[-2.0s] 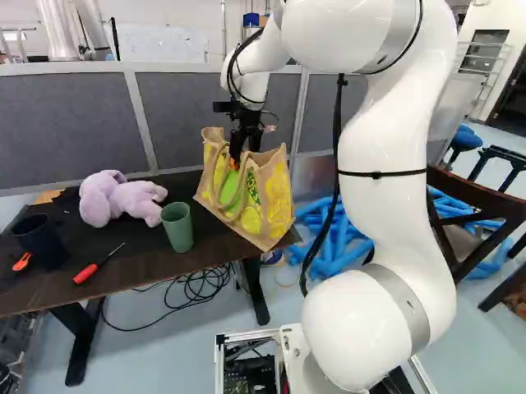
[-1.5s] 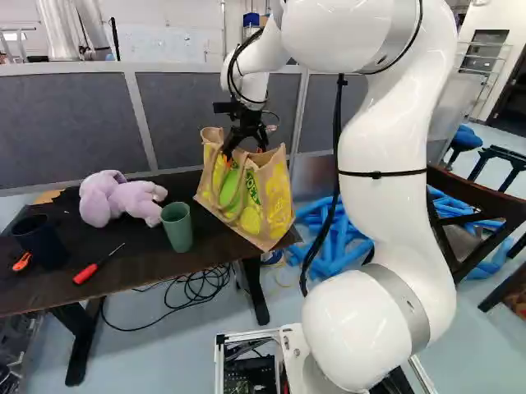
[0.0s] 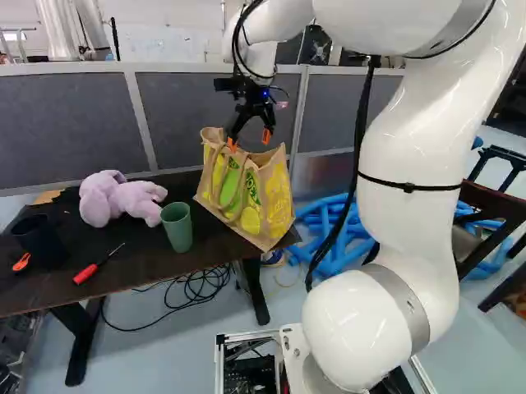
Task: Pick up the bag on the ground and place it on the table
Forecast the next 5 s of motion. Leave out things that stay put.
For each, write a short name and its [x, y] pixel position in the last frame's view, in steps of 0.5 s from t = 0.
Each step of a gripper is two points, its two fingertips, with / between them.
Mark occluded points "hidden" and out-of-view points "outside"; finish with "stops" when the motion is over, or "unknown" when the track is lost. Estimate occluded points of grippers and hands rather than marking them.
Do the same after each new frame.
tan and yellow tote bag: [246, 190] [246, 190] [246, 190] [246, 189] [245, 185] [245, 180] [244, 173] [243, 166] [242, 159] [241, 152] [241, 148]
robot's right gripper: [235, 152]/[264, 144] [237, 146]/[267, 138] [237, 145]/[267, 137] [237, 138]/[267, 130] stops

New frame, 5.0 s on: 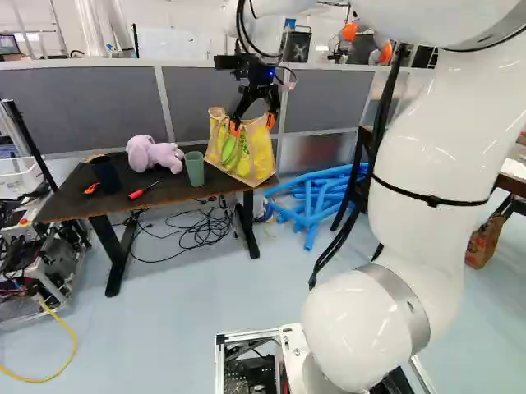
robot's right gripper: [237, 138]/[267, 129] [237, 138]/[267, 129] [238, 139]/[268, 131] [239, 143]/[269, 134] [242, 148]/[272, 138] [246, 153]/[276, 144] [251, 160]/[282, 152] [257, 165]/[289, 159] [263, 170]/[296, 165] [267, 173]/[301, 170] [270, 175]/[305, 173]

